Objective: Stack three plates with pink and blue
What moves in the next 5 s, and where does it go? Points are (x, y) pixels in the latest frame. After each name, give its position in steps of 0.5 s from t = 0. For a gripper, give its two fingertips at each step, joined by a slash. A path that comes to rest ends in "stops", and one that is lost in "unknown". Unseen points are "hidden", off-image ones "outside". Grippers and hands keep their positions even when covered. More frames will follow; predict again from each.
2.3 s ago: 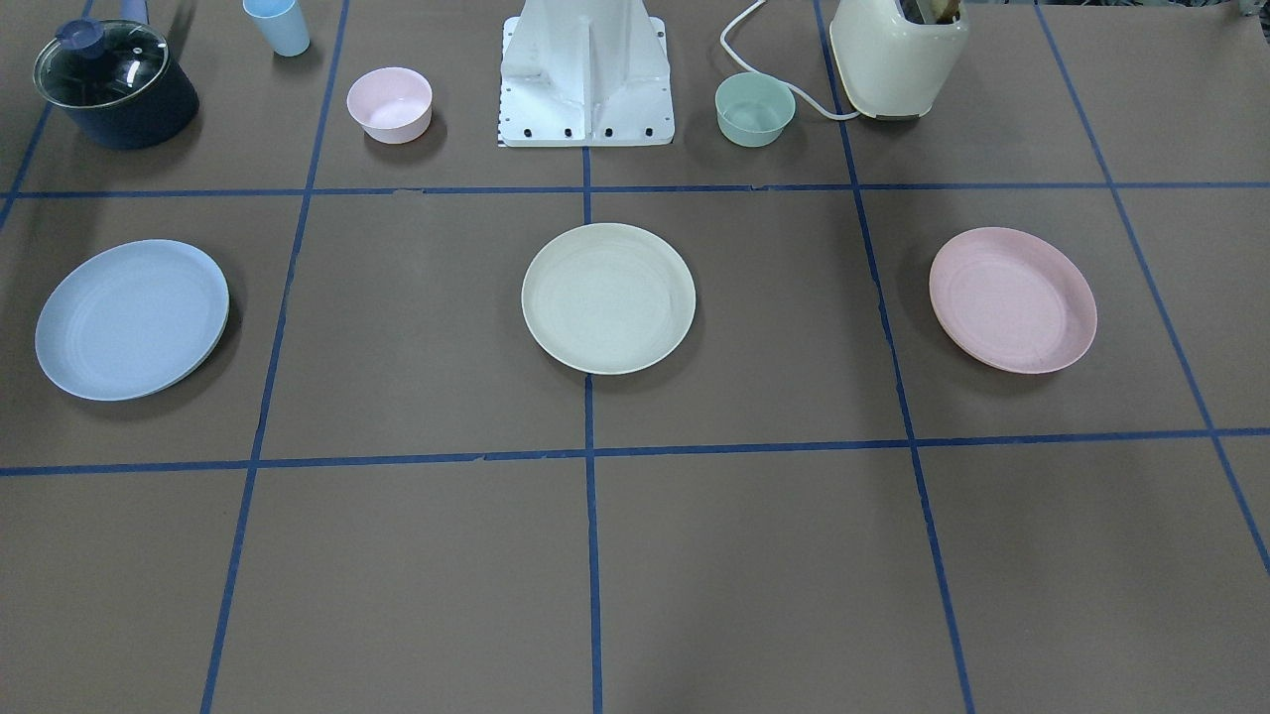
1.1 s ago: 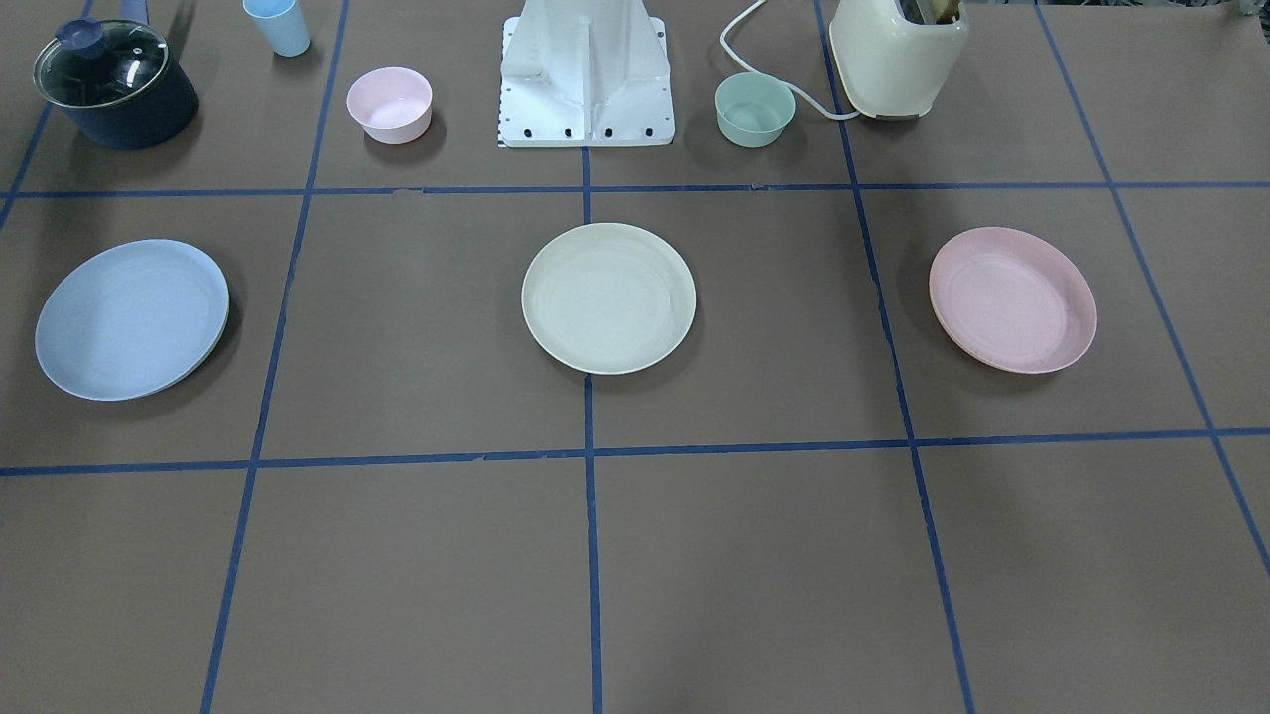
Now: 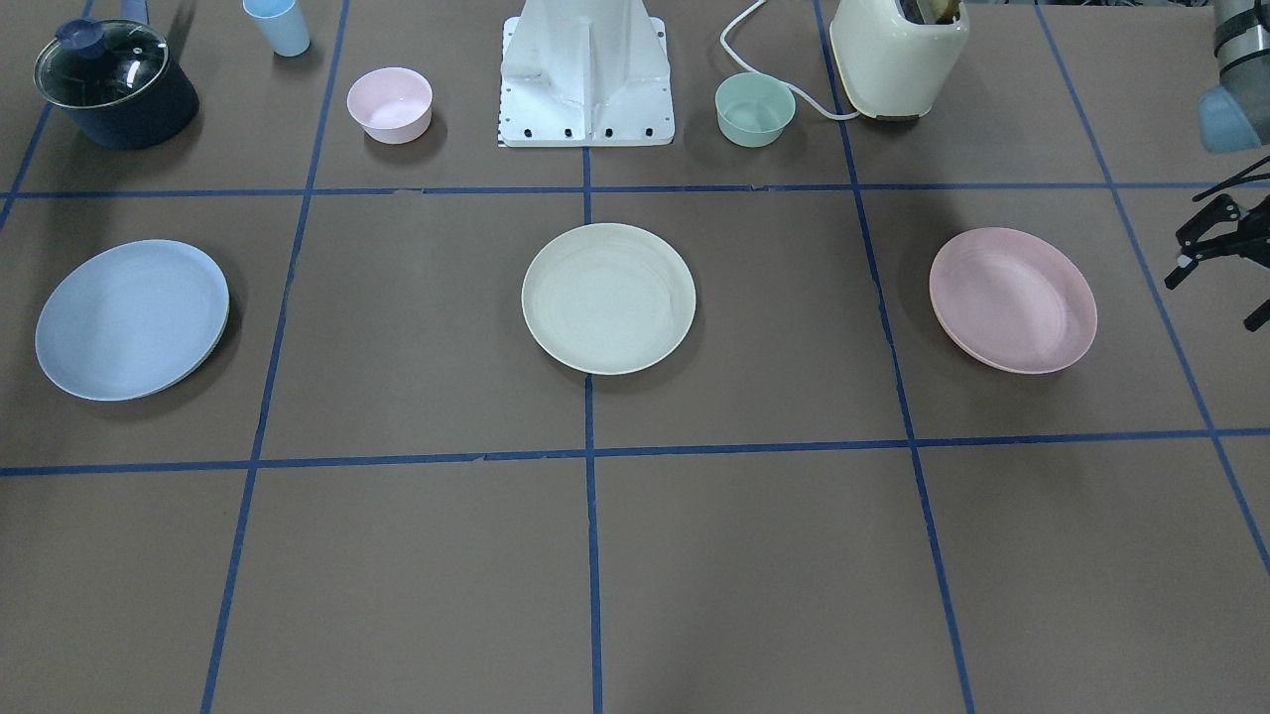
pink plate: (1012, 299) (1012, 299) (1012, 299) (992, 294) (945, 281) (897, 267) (748, 264) (615, 265) (604, 264) (603, 271) (605, 282)
robot's left gripper: (1218, 331)/(1150, 297) (1154, 332)/(1101, 308) (1114, 332)/(1073, 315) (1084, 328)/(1074, 323) (1052, 316)/(1050, 314) (953, 303)/(951, 301) (769, 309)/(767, 307) (690, 302)/(688, 301) (683, 300)/(681, 298) (687, 306)/(684, 304) (707, 318)/(679, 303)

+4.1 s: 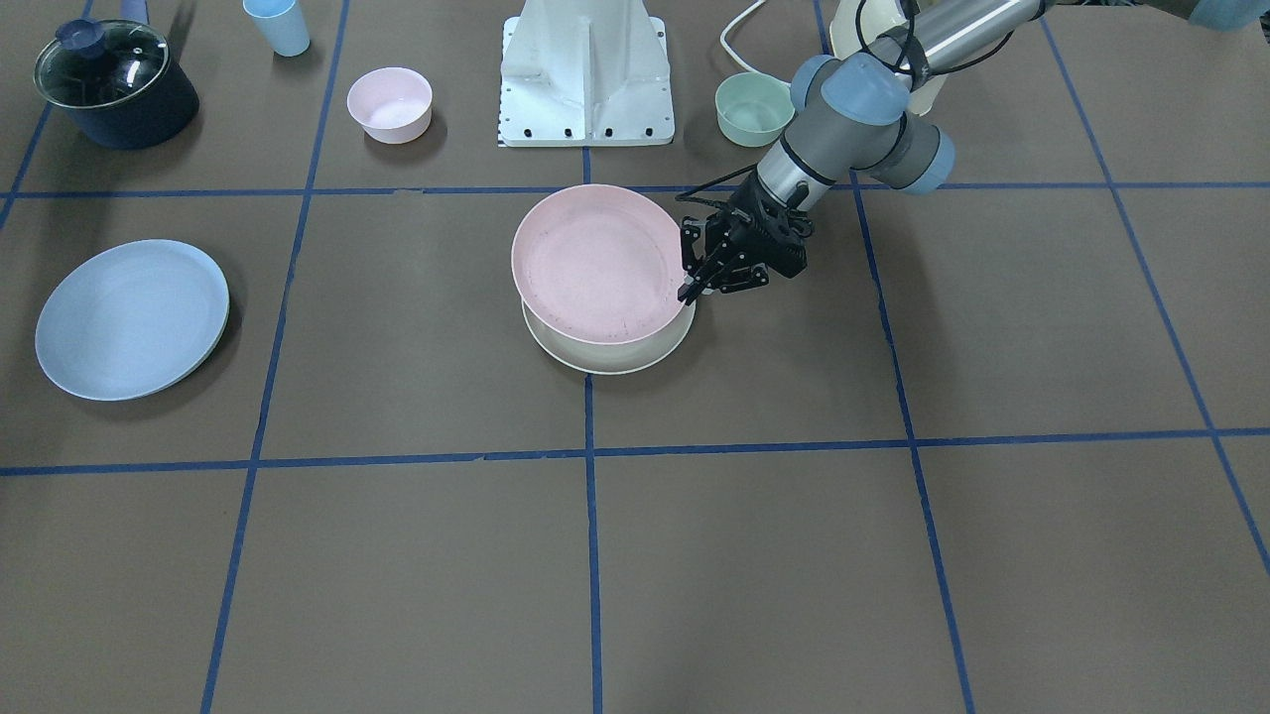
pink plate: (601, 264) (603, 274) (605, 285) stops
blue plate: (131, 319) (131, 319) (131, 319) (131, 319) (131, 319) (131, 319) (131, 319) (154, 325) (187, 333) (321, 328) (496, 317)
robot's left gripper: (685, 302)/(682, 301) (688, 308)/(684, 305) (727, 326)/(684, 301) (881, 355)/(822, 310) (1057, 355)/(992, 303) (1087, 348)/(1021, 297) (1089, 347)/(1023, 297) (1092, 347)/(1025, 296) (1120, 347)/(1050, 298) (1163, 348)/(1088, 300) (1166, 348)/(1091, 300)
robot's right gripper: outside outside outside outside (7, 283)/outside (67, 304)/(3, 303) (64, 313)/(17, 314) (57, 320)/(43, 321) (86, 333)/(83, 333) (188, 372)/(186, 373) (401, 342)/(398, 343)

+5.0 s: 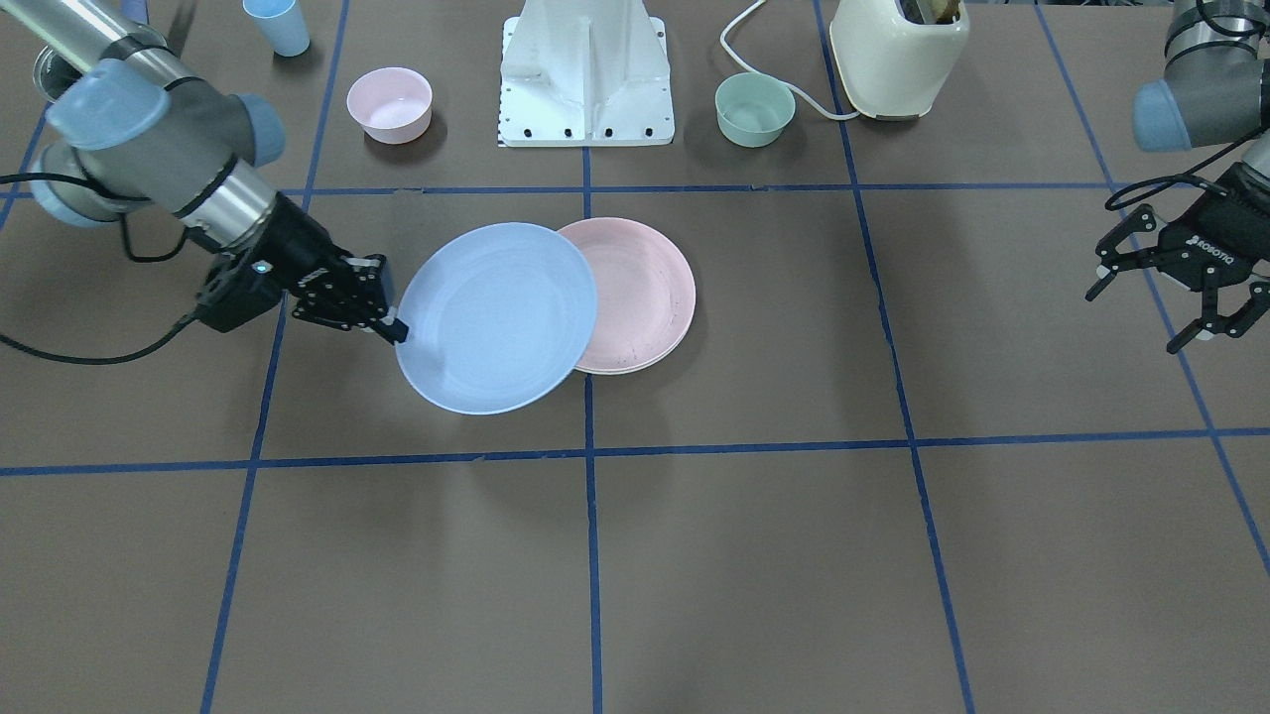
blue plate: (496, 317) (537, 306) (578, 295) (613, 286) stops
robot's left gripper: (1166, 348)/(1091, 300) (1165, 348)/(1090, 301) (1165, 349)/(1090, 302) (1166, 350)/(1091, 303) (1166, 350)/(1091, 304) (1173, 352)/(1101, 309) (1218, 351)/(1146, 317) outside/(1223, 304) outside outside outside
robot's right gripper: (401, 342)/(398, 343) (494, 317)/(491, 317) (517, 299)/(515, 299) (526, 289)/(522, 290) (545, 270)/(498, 278) (435, 310)/(358, 312) (169, 399)/(70, 412) outside outside outside outside

